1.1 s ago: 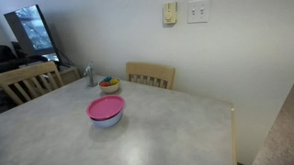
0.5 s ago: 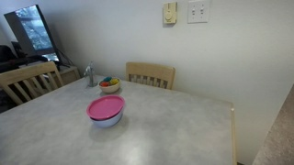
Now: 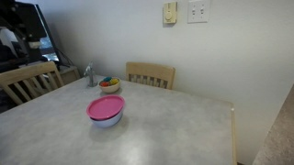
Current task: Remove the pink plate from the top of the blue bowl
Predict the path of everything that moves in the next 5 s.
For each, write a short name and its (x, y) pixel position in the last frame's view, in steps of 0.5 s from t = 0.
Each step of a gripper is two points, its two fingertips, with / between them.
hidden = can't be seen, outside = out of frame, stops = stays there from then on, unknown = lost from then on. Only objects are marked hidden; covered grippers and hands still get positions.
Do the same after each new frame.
gripper: (37, 57)/(2, 55) (68, 69)/(41, 67) (79, 69)/(55, 69) (98, 71)/(81, 70) (98, 86)/(82, 84) (98, 96)/(84, 93) (100, 99)/(86, 96) (101, 104)/(87, 101) (102, 106)/(89, 103) (102, 104)/(93, 103) (99, 103)/(97, 102)

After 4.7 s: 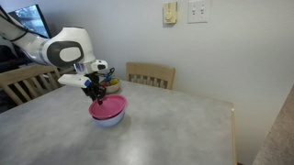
pink plate: (108, 107) (110, 106) (111, 104) (112, 99) (128, 105) (146, 111) (157, 123) (155, 134) (154, 139) stops
gripper: (101, 103)/(95, 102) (99, 102)/(98, 102) (100, 99)/(98, 99) (100, 91)/(99, 90) (109, 94)/(108, 94) (128, 101)/(126, 101) (144, 110)/(141, 110) (138, 126)/(135, 126) (138, 128)/(131, 127) (139, 113)/(123, 111) (123, 99)/(101, 94)

